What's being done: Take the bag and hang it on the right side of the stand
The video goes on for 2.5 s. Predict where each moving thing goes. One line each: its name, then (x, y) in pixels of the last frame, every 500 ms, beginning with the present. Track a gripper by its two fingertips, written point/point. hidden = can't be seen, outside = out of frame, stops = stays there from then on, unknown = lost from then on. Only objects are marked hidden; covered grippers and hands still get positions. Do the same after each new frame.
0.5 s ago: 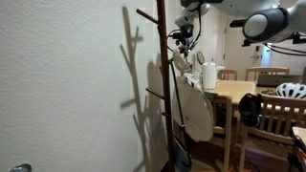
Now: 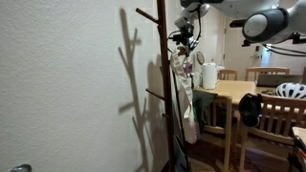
cream canvas tote bag: (186, 101) (196, 108) (204, 114) (195, 108) (194, 110) (196, 114)
wooden coat stand: (165, 81) (169, 80) (173, 80) stops
dark shoulder bag with black strap: (180, 152) (184, 153) (187, 154) (188, 156) stops
gripper: (187, 57)/(188, 57) (195, 55)/(196, 55) (195, 55)/(196, 55) (190, 55)/(194, 55) (183, 50)/(194, 50) (177, 43)/(191, 45)

